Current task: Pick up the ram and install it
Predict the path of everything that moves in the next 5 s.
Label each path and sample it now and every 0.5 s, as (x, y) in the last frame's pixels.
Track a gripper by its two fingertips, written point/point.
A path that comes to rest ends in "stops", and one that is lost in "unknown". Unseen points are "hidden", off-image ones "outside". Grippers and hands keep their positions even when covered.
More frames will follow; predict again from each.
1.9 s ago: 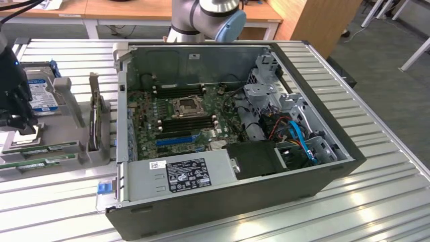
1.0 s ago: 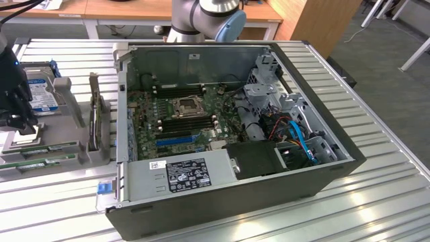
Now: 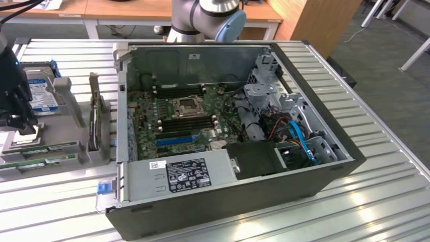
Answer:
gripper: (33, 124)/(31, 132) (33, 124)/(31, 132) (33, 124)/(31, 132) (33, 124)/(31, 132) (33, 124)/(31, 132) (33, 124)/(31, 132) (32, 126)/(30, 134) (32, 129)/(29, 137) (31, 132)/(28, 140) stops

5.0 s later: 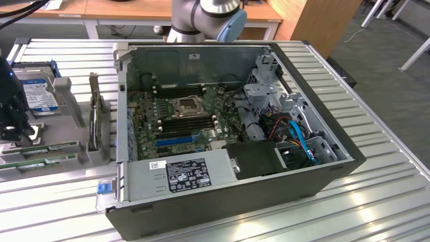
gripper: (30, 135)/(27, 143) (31, 136)/(28, 144) (33, 138)/(30, 147) (34, 141)/(32, 149) (36, 144)/(34, 152) (38, 146)/(36, 154) (38, 146)/(36, 154) (37, 148)/(36, 156) (36, 152)/(34, 161) stops

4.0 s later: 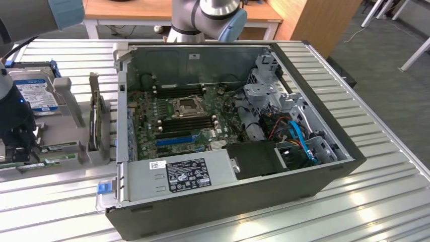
gripper: (36, 152)/(34, 161) (36, 152)/(34, 161) (37, 151)/(35, 159) (37, 151)/(35, 159) (39, 150)/(37, 159) (42, 150)/(40, 158) (44, 150)/(43, 158) stops

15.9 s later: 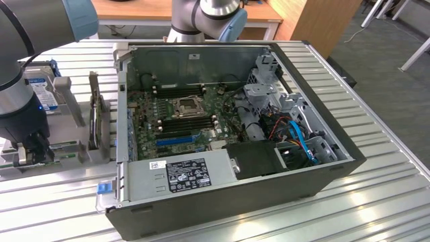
green RAM stick: (38, 161) (38, 161) (38, 161) (38, 161) (37, 161) (36, 160) (35, 159) (33, 155) (30, 152) (28, 149) (26, 146)
gripper: (48, 158)/(48, 159) (48, 158)/(48, 159) (48, 158)/(48, 159) (48, 158)/(48, 159) (48, 157)/(48, 158) (46, 155)/(46, 156) (45, 154)/(45, 155) (44, 152)/(43, 152) (40, 147)/(40, 147) (38, 144)/(38, 144) (35, 140)/(35, 141)

